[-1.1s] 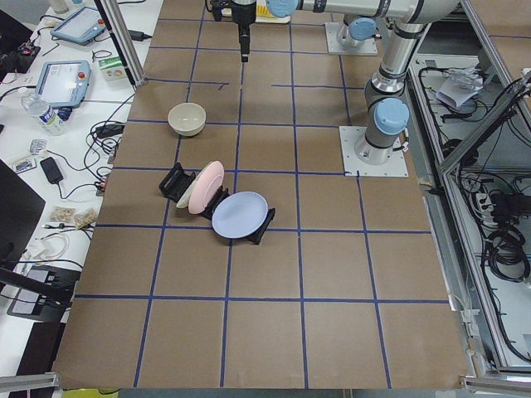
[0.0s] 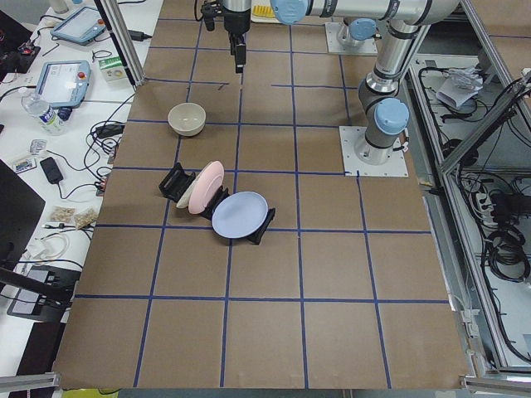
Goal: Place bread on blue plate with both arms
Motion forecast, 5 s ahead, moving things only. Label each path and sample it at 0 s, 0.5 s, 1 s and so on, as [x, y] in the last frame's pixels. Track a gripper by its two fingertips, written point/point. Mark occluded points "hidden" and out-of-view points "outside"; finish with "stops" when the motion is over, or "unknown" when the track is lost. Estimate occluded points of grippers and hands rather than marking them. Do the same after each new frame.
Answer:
blue plate: [240, 215] [240, 215] [240, 215] [240, 215] [240, 215] [242, 215] [244, 216] [244, 216] [255, 196] [267, 175] [256, 135]
yellow ridged bread: [265, 11] [265, 11] [265, 11] [265, 11] [265, 11] [265, 11] [265, 11] [265, 11] [262, 6] [260, 1] hidden
left gripper: [239, 73]/[241, 66] [255, 133]/[262, 126] [264, 172]/[272, 165] [266, 197]/[276, 190] [268, 221]/[279, 215] [271, 232]/[280, 228] [273, 230]/[278, 227] [273, 227]/[278, 225] [284, 205]/[288, 203] [295, 182]/[299, 180] [274, 146]/[277, 144]
right gripper: outside outside outside outside [269, 12]/[269, 7] [268, 13]/[268, 7] [267, 13]/[267, 8] [267, 14]/[267, 8] [264, 9]/[264, 4] [261, 3]/[261, 0] outside

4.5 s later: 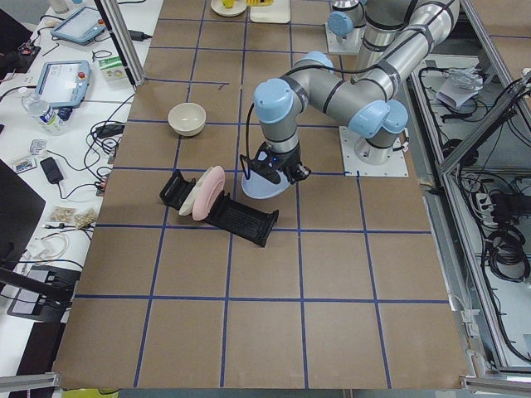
blue plate: [267, 175] [256, 135] [246, 96] [240, 76] [241, 80] stops
yellow ridged bread: [260, 1] hidden hidden hidden hidden [235, 42] [240, 61] [244, 77] [245, 80] stops
left gripper: [295, 182]/[299, 180] [274, 146]/[277, 144] [254, 110]/[255, 107] [242, 93]/[242, 89] [241, 96]/[241, 92] [239, 99]/[239, 95] [240, 84]/[240, 78] [240, 69]/[241, 62] [238, 59]/[239, 53] [236, 56]/[237, 50] [235, 56]/[236, 51]
right gripper: [261, 3]/[261, 0] outside outside outside outside [236, 43]/[236, 37] [242, 62]/[242, 57] [246, 72]/[245, 66] [242, 48]/[242, 43] [240, 32]/[240, 27] [239, 27]/[239, 21]

